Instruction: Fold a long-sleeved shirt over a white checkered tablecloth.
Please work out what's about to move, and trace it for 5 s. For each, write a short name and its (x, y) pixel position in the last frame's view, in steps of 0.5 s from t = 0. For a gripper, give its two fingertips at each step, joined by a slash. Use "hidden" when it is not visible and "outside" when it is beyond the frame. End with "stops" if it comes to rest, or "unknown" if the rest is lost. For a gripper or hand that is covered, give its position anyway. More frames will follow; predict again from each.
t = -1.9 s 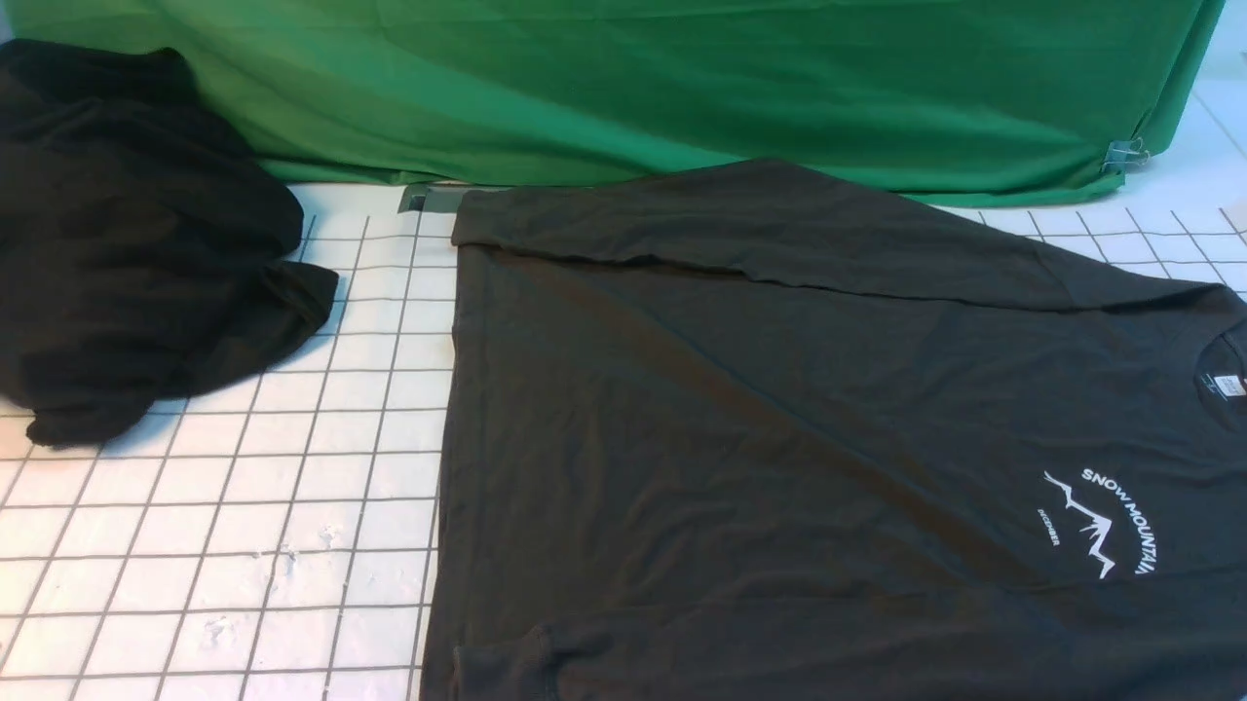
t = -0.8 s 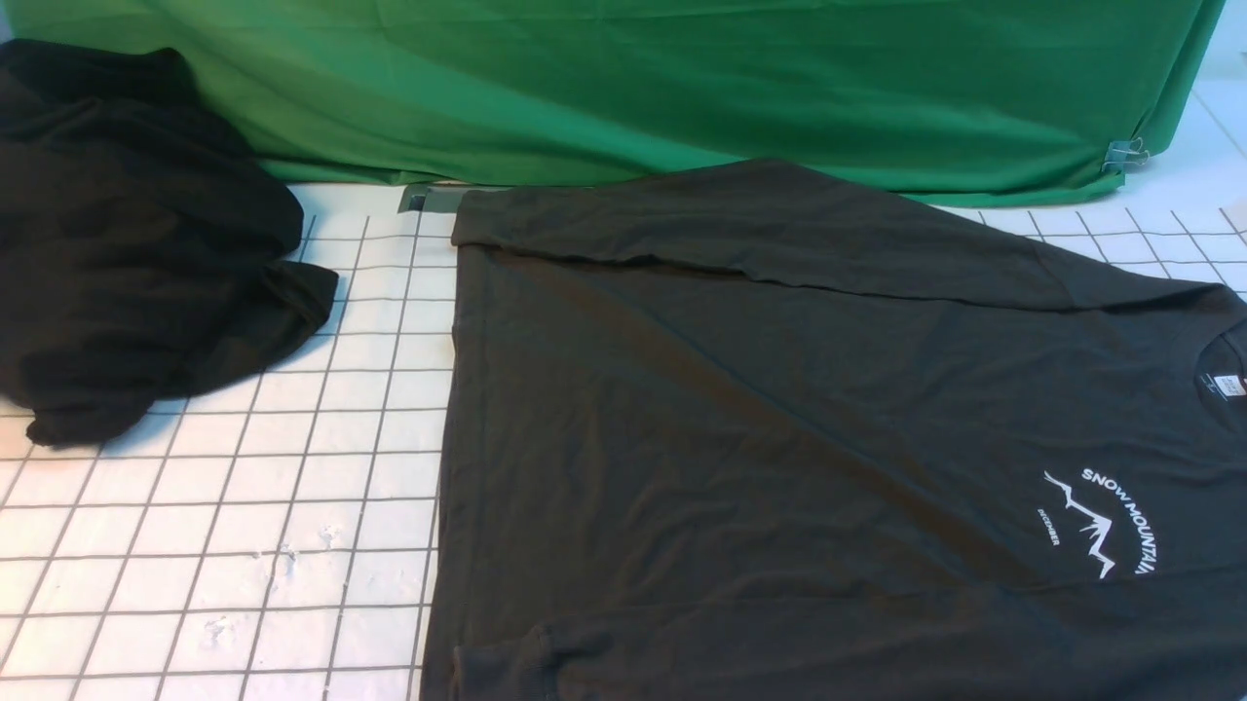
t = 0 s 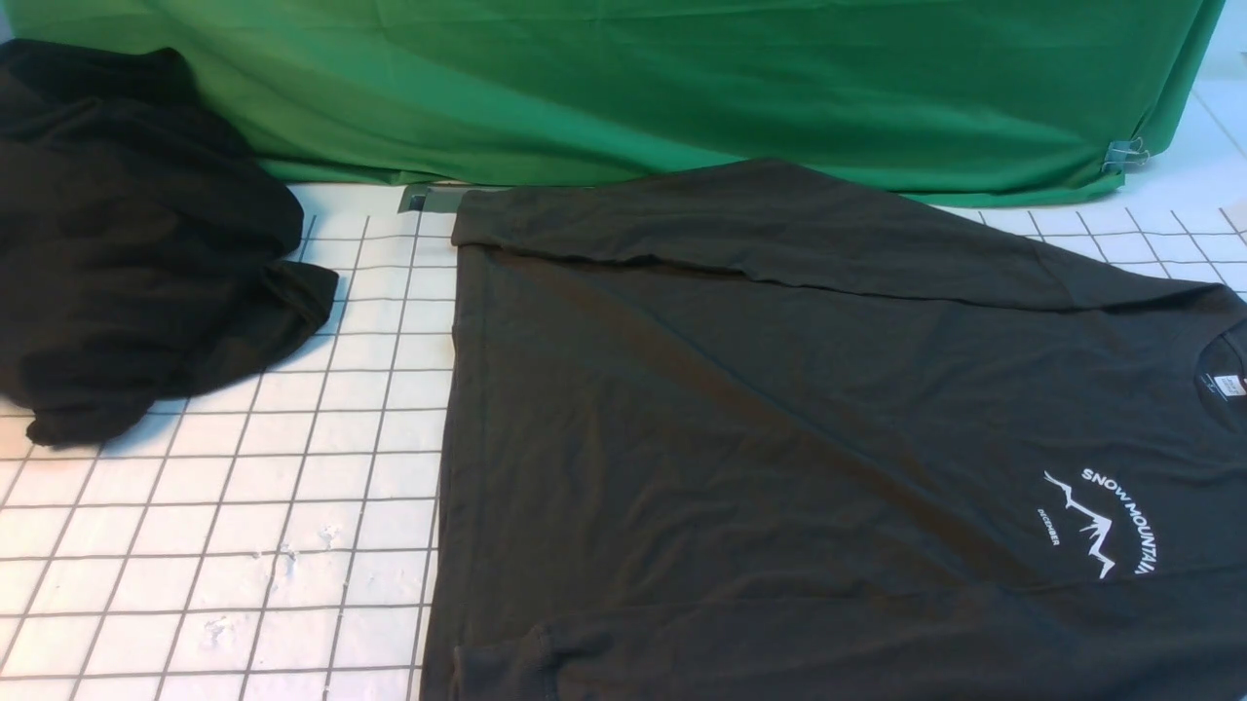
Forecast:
dark gray long-sleeved shirt: (828, 461) (828, 461) (828, 461) (828, 461) (828, 461) (828, 461) (828, 461) (827, 460) (822, 453) (811, 438) (811, 438)
robot's left gripper: outside outside outside outside (347, 598)/(350, 597) (457, 642)/(493, 641) (454, 664)/(504, 661) (490, 648)/(493, 647) (520, 340)/(523, 340) (502, 285)/(506, 284) (443, 208)/(480, 189)

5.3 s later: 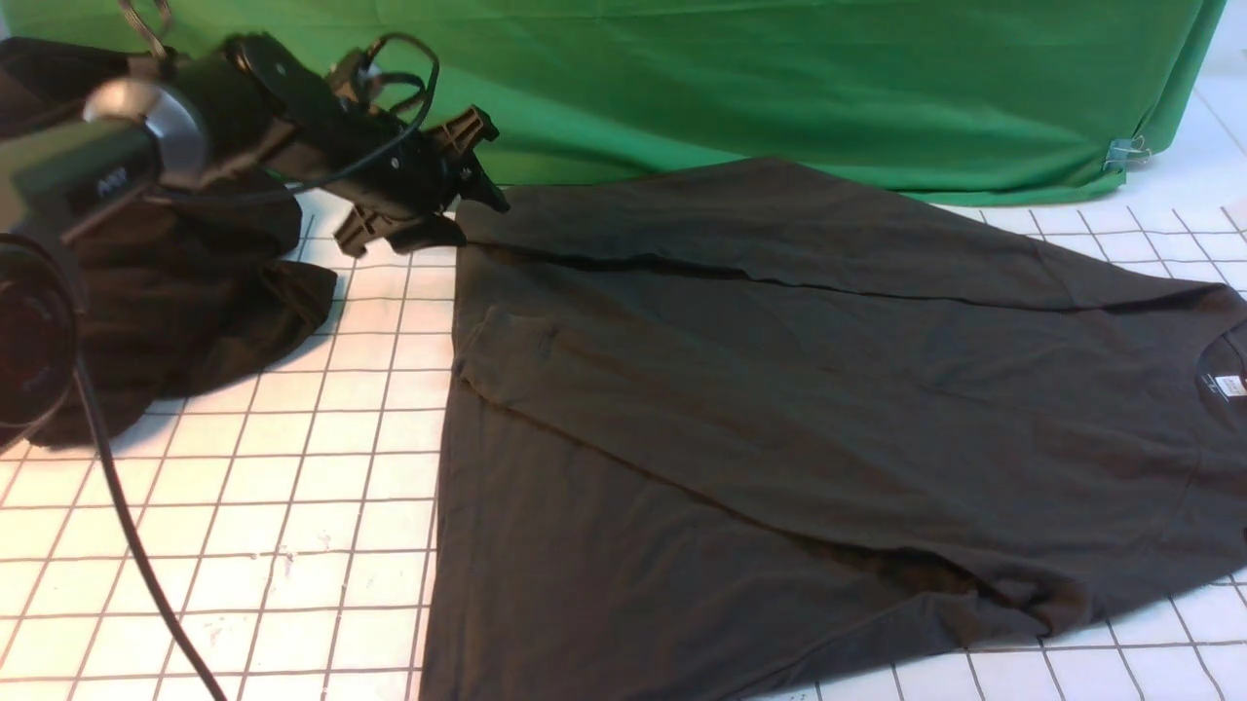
robot's left gripper: (464, 231)/(499, 201) (477, 259)/(503, 223) (475, 222)/(476, 220) (503, 236)/(507, 229) (490, 244)/(513, 203) (498, 249)/(509, 217) (482, 229)/(490, 210) (500, 126)/(501, 124) (533, 222)/(535, 222) (514, 439)/(517, 438) (418, 364)/(478, 366)

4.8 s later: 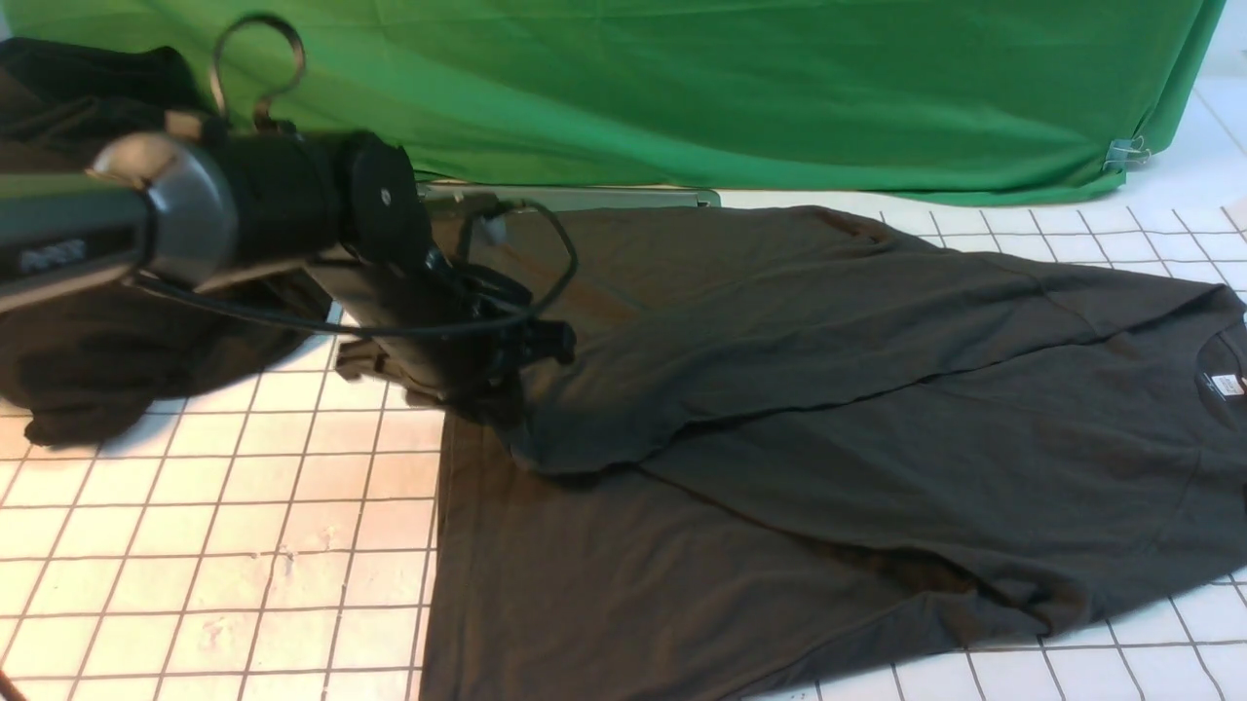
dark gray long-sleeved shirt: (814, 450) (814, 450) (814, 450) (814, 450) (814, 450) (814, 450) (811, 451) (808, 451) (807, 453) (808, 455) (820, 491)
robot's left gripper: (488, 412)/(514, 411) (354, 458)/(436, 466) outside outside outside outside (421, 666)/(424, 666) (381, 683)/(384, 683) (376, 699)/(378, 699) (377, 690)/(380, 690) (351, 664)/(355, 665)
robot's right gripper: outside outside outside outside outside outside (1079, 608)/(1116, 584) (1026, 661)/(1086, 588) (989, 668)/(1033, 592) (1002, 636)/(1009, 623) outside/(1079, 699)

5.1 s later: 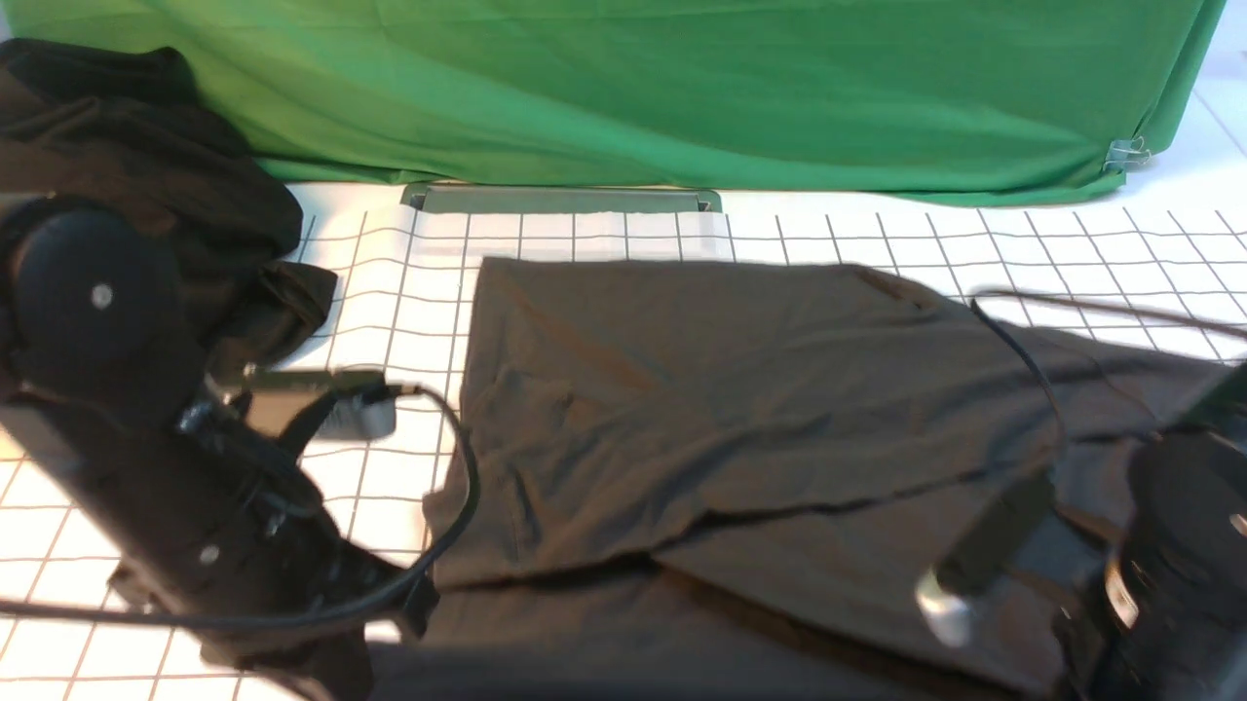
dark gray long-sleeved shirt: (824, 502) (833, 504) (834, 462) (833, 426) (824, 382) stops
robot's left gripper: (344, 689)/(347, 689) (374, 607)/(377, 607) (420, 422)/(422, 422) (469, 282)/(471, 281) (457, 242)/(458, 241) (452, 253)/(456, 251) (438, 225)/(478, 203) (470, 178)/(486, 169) (479, 182)/(479, 181) (479, 189)/(479, 189) (480, 199)/(480, 199)
robot's right gripper: outside (1084, 677)/(1091, 669) (1043, 495)/(1052, 490) (986, 372)/(994, 369) (947, 293)/(957, 290) (904, 289)/(932, 278) (950, 215)/(968, 208) (1200, 161)/(1202, 160) outside outside outside

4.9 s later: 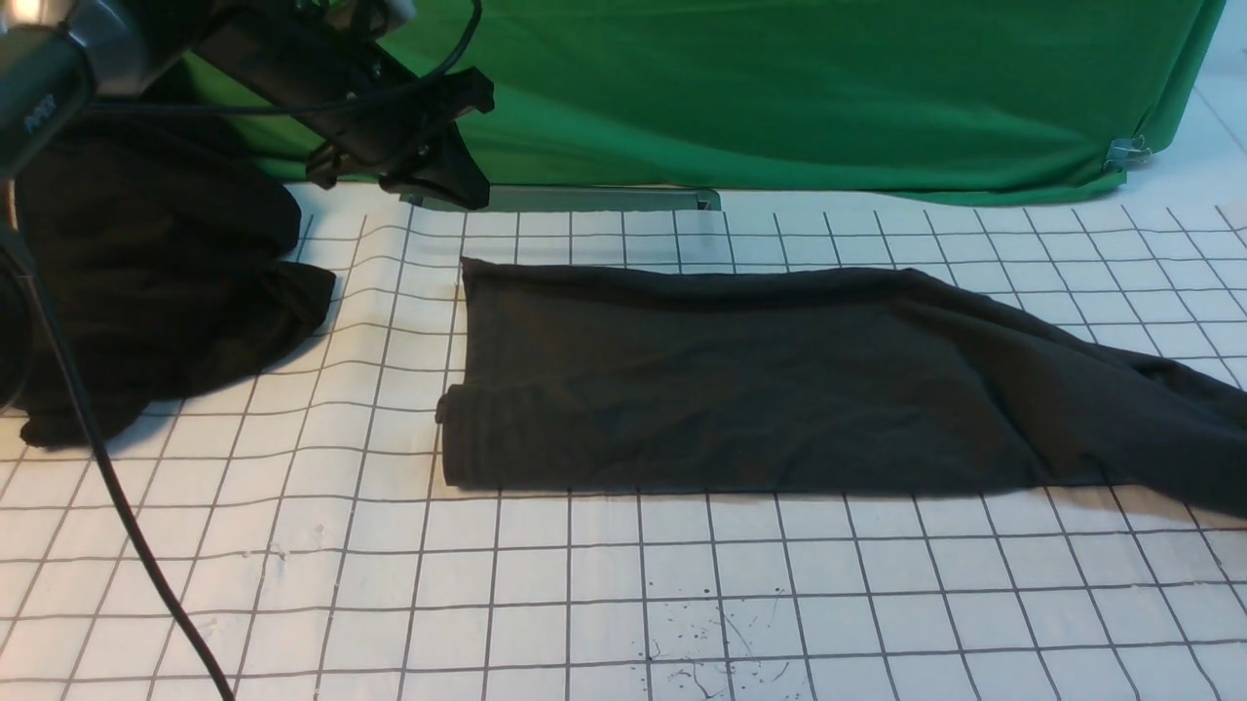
dark gray long-sleeved shirt: (820, 386) (822, 388) (842, 386) (839, 387) (838, 388) (839, 388) (840, 388) (867, 380) (850, 360) (812, 368) (774, 376)
robot's left gripper: (479, 193)/(480, 193) (479, 208)/(480, 208) (479, 208)/(480, 208) (479, 209)/(480, 209) (480, 214)/(480, 214) (480, 206)/(480, 206) (480, 214)/(481, 214) (480, 229)/(481, 229) (477, 224)/(477, 224) (479, 229)/(479, 229) (414, 186)/(414, 186)
robot's right gripper: outside outside outside outside outside outside outside outside (1075, 103)/(1077, 104) (610, 221)/(612, 221) (541, 266)/(607, 261)

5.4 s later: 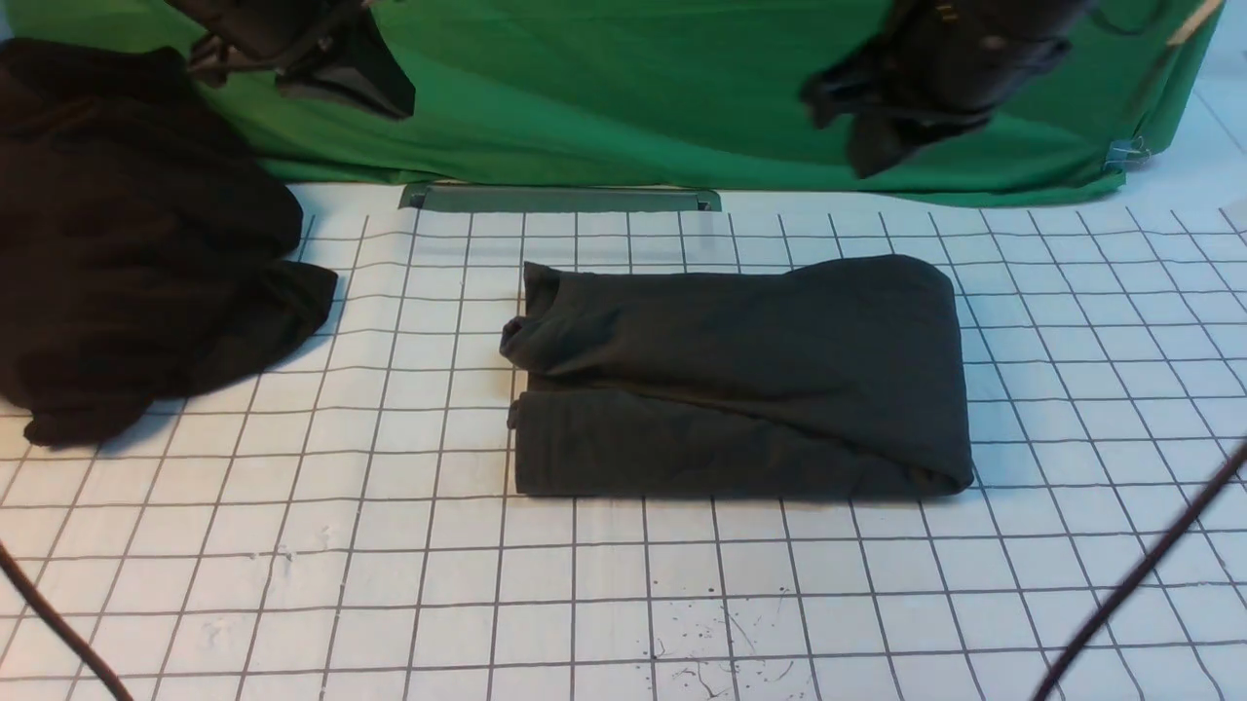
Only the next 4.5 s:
dark gray long-sleeved shirt: (744, 382) (744, 382) (747, 386) (761, 408) (767, 488) (768, 506) stops
robot's left gripper: (400, 103)/(403, 102) (445, 328)/(490, 313) (499, 424)/(552, 412) (532, 423)/(540, 421) (516, 521)/(525, 520) (499, 547)/(531, 542) (449, 398)/(523, 396) (455, 381)/(519, 379) (474, 379)/(503, 378) (472, 399)/(498, 400)
robot's right gripper: (851, 159)/(861, 158) (978, 428)/(1028, 421) (921, 475)/(979, 468) (958, 493)/(963, 492) (1024, 598)/(1030, 597) (1011, 635)/(1069, 621) (1175, 505)/(1193, 499) outside outside outside

